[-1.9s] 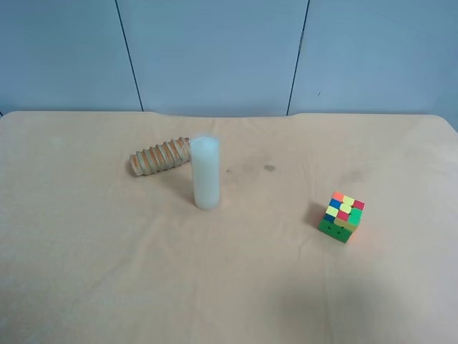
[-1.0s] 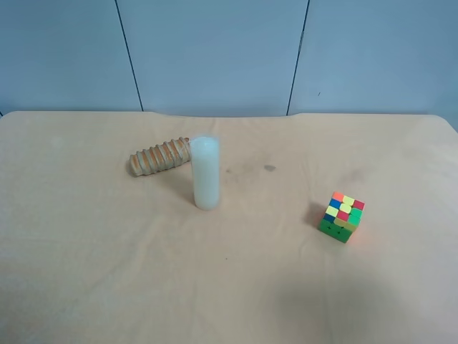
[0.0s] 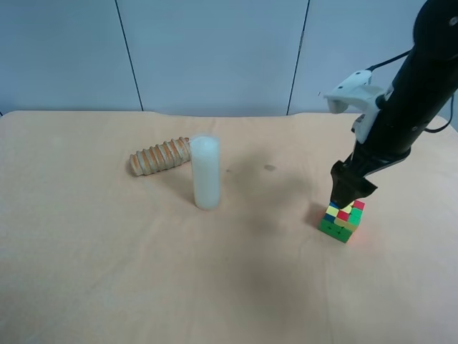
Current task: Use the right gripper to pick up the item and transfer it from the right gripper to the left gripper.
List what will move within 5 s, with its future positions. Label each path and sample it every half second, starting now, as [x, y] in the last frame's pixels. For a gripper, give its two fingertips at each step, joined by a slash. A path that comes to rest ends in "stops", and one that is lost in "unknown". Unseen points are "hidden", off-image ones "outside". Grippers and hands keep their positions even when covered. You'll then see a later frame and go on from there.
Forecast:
multicolored puzzle cube: [341, 217] [341, 217] [341, 217] [341, 219] [349, 211] [366, 178] [330, 177] [265, 191] [225, 177] [208, 172] [198, 167]
right gripper: [339, 208]/[348, 192] [336, 227]/[349, 202] [333, 244]/[351, 210] [335, 233]/[347, 211] [342, 225]/[355, 203] [355, 195]/[372, 169] [322, 196]/[339, 164] [260, 217]/[278, 173] [218, 207]/[242, 158] [200, 202]/[226, 152] [189, 198]/[217, 146]
left gripper: outside outside outside outside outside outside outside outside outside [57, 190]/[26, 213] [67, 168]/[35, 201]

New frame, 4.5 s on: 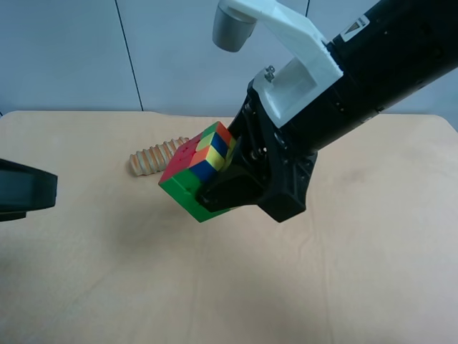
multicolored puzzle cube: [208, 172] [198, 167] [188, 162] [172, 163] [152, 173] [132, 193] [130, 192] [132, 193] stops
right gripper: [200, 202]/[226, 152] [189, 198]/[217, 147] [178, 194]/[208, 141] [161, 197]/[192, 141] [140, 208]/[171, 151] [118, 227]/[152, 169] [115, 226]/[149, 168] [118, 226]/[151, 169] [118, 226]/[151, 169] [114, 233]/[147, 164] [111, 246]/[144, 157]
left gripper: [57, 191]/[26, 214] [66, 169]/[34, 202] [76, 147]/[43, 189] [86, 131]/[50, 181] [100, 156]/[65, 195] [103, 155]/[67, 193] [104, 154]/[65, 189] [130, 171]/[84, 198] [170, 186]/[118, 204] [184, 187]/[134, 202] [182, 187]/[136, 198]

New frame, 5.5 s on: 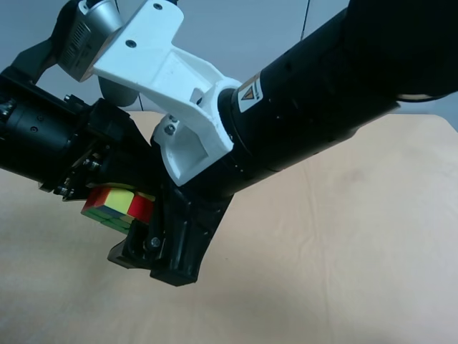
multicolored puzzle cube: [133, 196] [134, 197] [134, 197] [134, 197] [135, 198] [137, 192] [139, 186] [82, 142] [39, 123] [36, 141] [57, 156]
right gripper: [108, 258]/[140, 150] [165, 247]/[200, 136] [209, 239]/[245, 125] outside outside outside outside outside outside outside outside
left gripper: [180, 186]/[139, 195] [181, 186]/[139, 195] [182, 186]/[140, 196] [182, 187]/[140, 196] [182, 187]/[140, 196] [184, 181]/[142, 191] [185, 175]/[144, 185] [129, 134]/[85, 143] [81, 122]/[34, 124] [67, 145]/[20, 137] [83, 158]/[41, 150]

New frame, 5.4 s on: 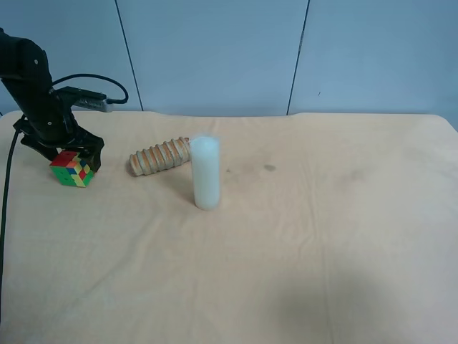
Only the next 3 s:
left gripper: [96, 169]/[57, 161] [68, 116]/[7, 106] outside outside outside outside outside

